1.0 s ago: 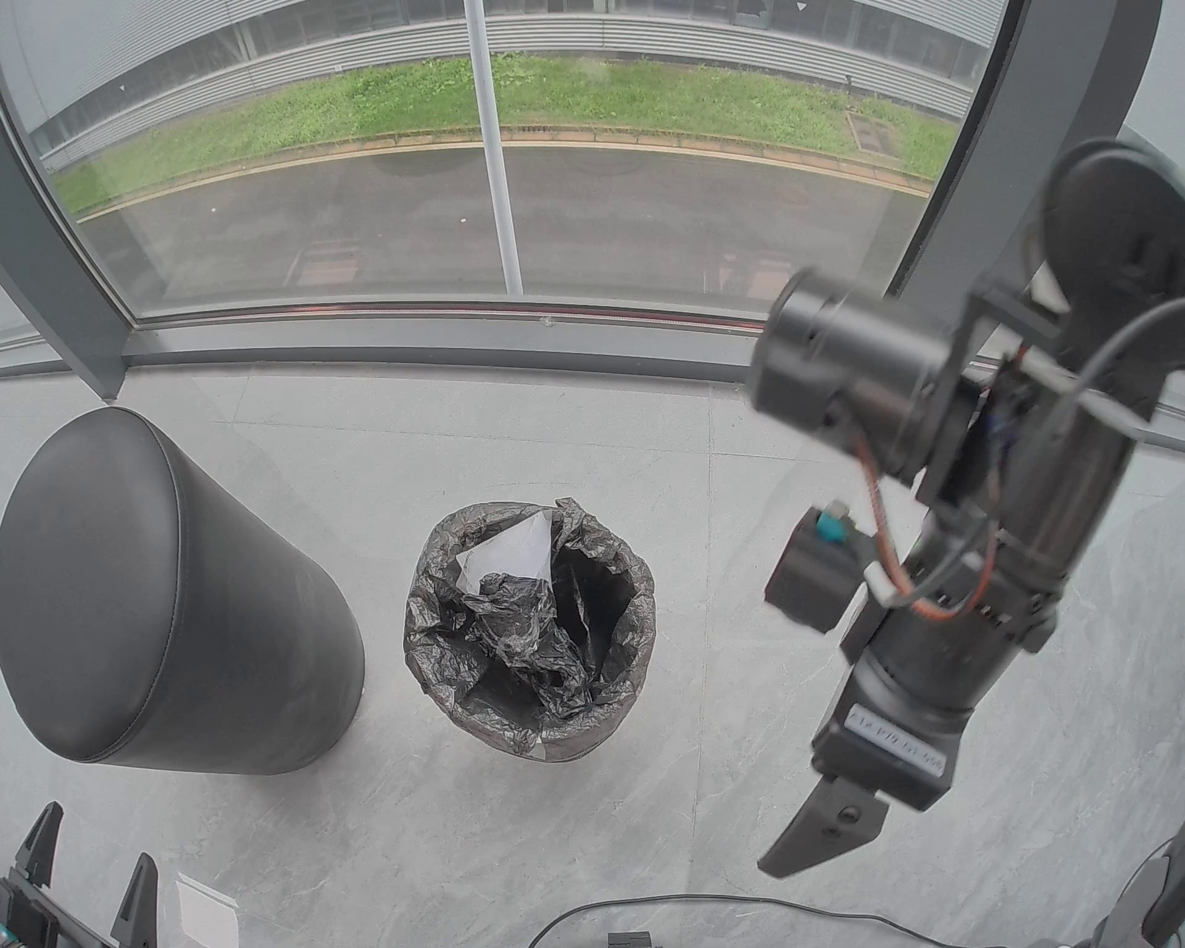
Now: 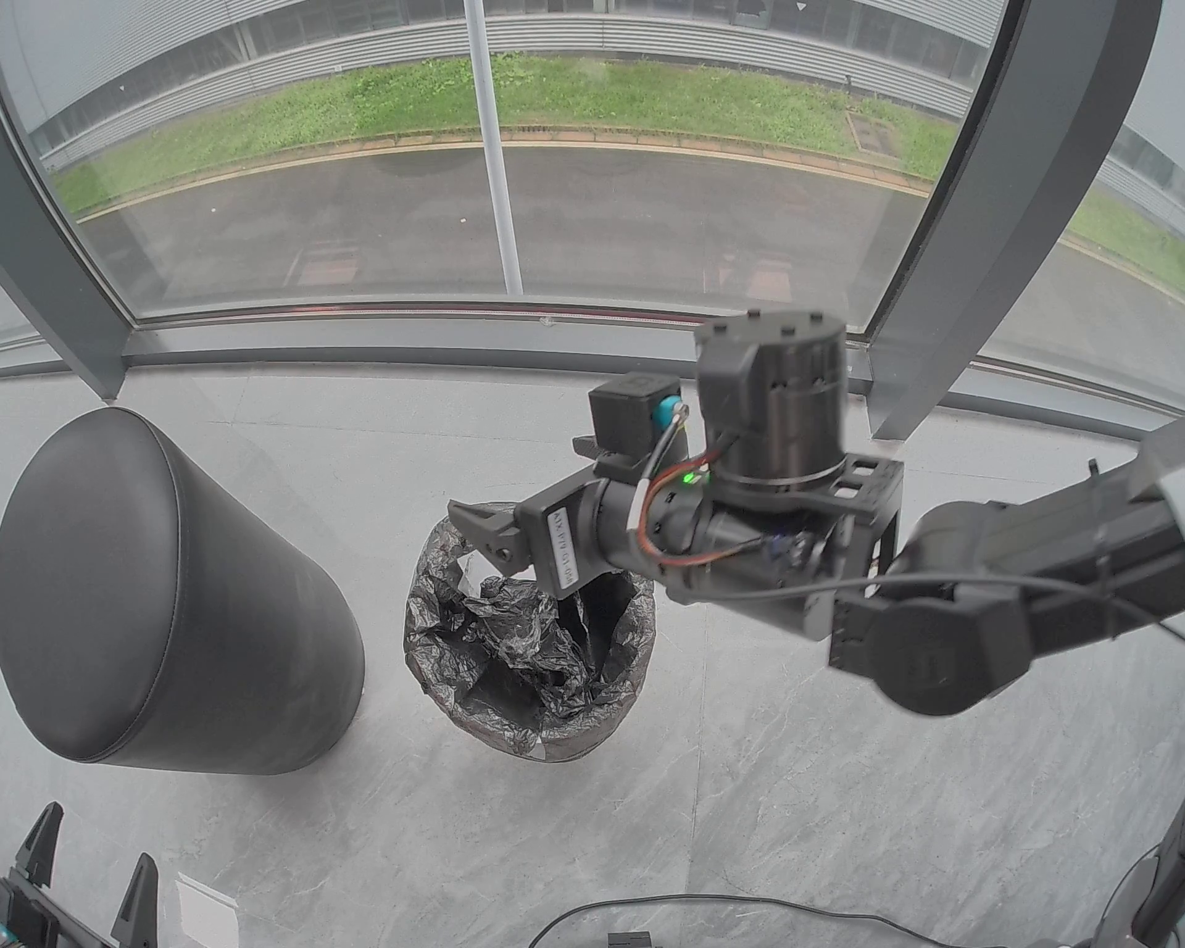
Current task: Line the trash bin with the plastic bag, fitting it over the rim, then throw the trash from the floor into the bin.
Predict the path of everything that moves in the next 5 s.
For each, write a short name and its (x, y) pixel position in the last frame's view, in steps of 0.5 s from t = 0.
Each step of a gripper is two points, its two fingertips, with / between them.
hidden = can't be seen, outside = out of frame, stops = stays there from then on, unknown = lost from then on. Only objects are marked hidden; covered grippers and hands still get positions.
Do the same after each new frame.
white paper trash: (507, 554) (507, 555) (507, 556) (508, 558) (511, 564) (514, 570) (520, 584) (528, 595) stops
robot's right gripper: (456, 513)/(574, 453) (417, 631)/(519, 582) (417, 622)/(515, 577) (401, 609)/(496, 566) (385, 605)/(477, 564) (396, 623)/(484, 583) (431, 651)/(516, 614) (462, 639)/(544, 607) (467, 637)/(546, 607) (464, 620)/(547, 590) (463, 550)/(567, 514)

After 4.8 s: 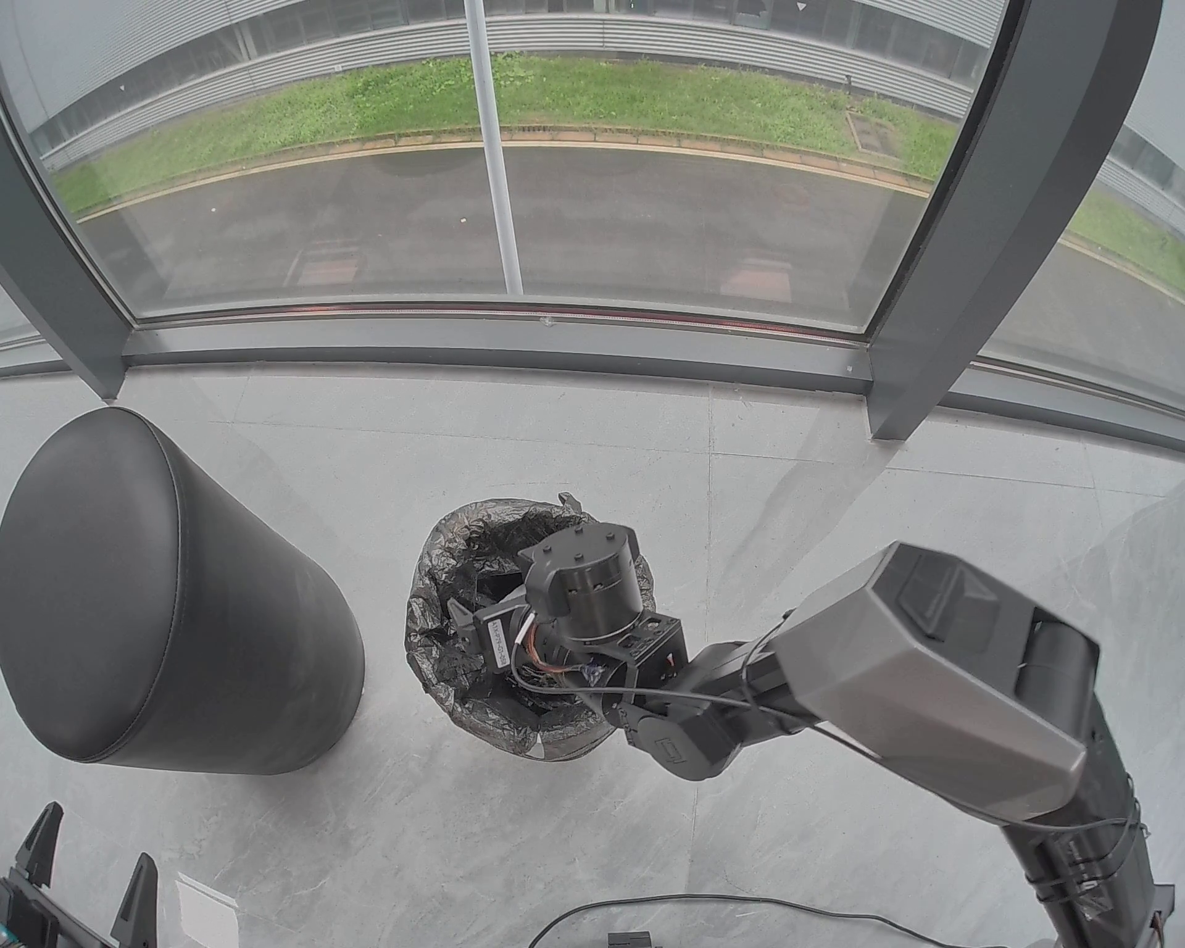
robot's right gripper: (458, 601)/(551, 568) (545, 499)/(661, 460) (871, 451)/(971, 433) (1125, 574)/outside outside outside (1146, 766)/outside (1127, 785)/outside (1120, 794)/outside (1133, 778)/outside (1114, 800)/(1180, 747)

